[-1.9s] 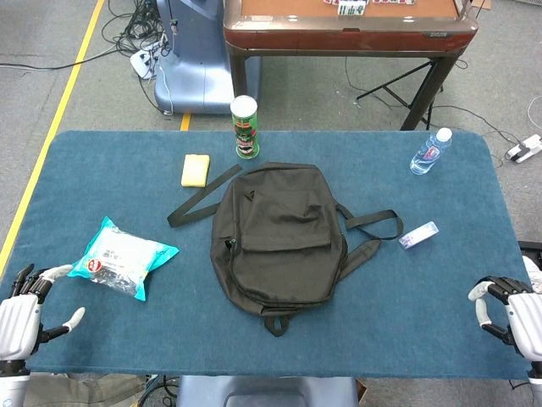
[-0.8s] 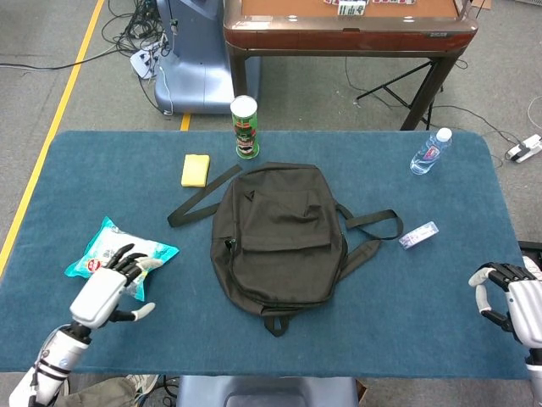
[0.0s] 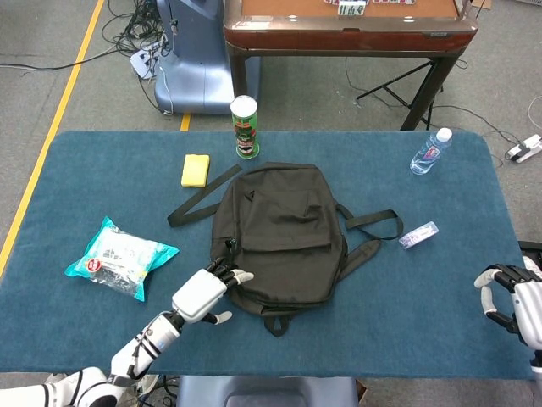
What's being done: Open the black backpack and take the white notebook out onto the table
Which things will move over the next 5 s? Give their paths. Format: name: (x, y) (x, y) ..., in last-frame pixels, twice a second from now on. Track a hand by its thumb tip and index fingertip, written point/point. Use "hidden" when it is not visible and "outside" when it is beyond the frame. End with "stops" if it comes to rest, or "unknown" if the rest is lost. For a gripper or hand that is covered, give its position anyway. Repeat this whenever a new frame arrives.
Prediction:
black backpack: (279, 239) (278, 240) (277, 245) (276, 255) stops
left robot hand: (230, 314)/(252, 276) (253, 306)/(272, 272) (264, 293)/(274, 273) (270, 281)/(275, 268) (262, 241)/(264, 228) (255, 218)/(255, 204) (250, 219)/(251, 205) (249, 220)/(250, 207) (247, 222)/(248, 208) (244, 220)/(244, 208) (241, 220)/(242, 208)
right robot hand: (485, 288)/(476, 285) (492, 288)/(483, 285) (494, 288)/(485, 284) (487, 288)/(478, 285) (436, 290)/(428, 288) (359, 290)/(353, 289) (320, 285)/(314, 279) (315, 290)/(306, 279) (319, 289)/(298, 262) (309, 292)/(283, 253) (299, 297)/(271, 257)

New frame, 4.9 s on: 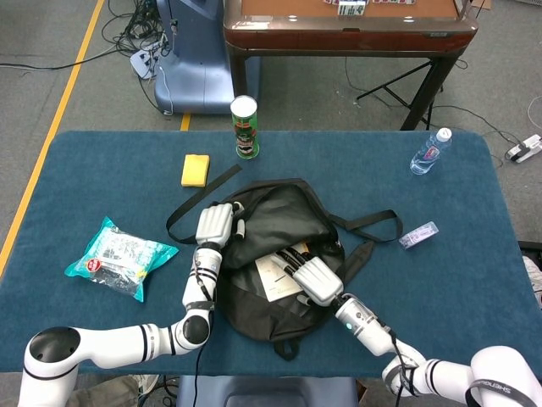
white notebook with yellow spine: (285, 270) (285, 268) (283, 264) (282, 259) (280, 255) (281, 254) (334, 219) (382, 200) (377, 219) (352, 231) (359, 269)
left robot hand: (241, 220)/(242, 208) (240, 220)/(240, 209) (238, 220)/(239, 209) (238, 220)/(239, 209) (237, 218)/(238, 207) (236, 217)/(237, 205) (235, 217)/(236, 205) (242, 225)/(242, 213) (257, 227)/(252, 201) (238, 213)/(233, 186) (224, 207)/(218, 181)
right robot hand: (299, 298)/(271, 257) (296, 295)/(273, 258) (291, 288)/(276, 261) (287, 279)/(276, 259) (281, 266)/(274, 253) (283, 258)/(278, 248) (345, 212)/(340, 203) (399, 185)/(396, 176) (380, 202)/(377, 193) (351, 232)/(338, 185) (390, 204)/(391, 151)

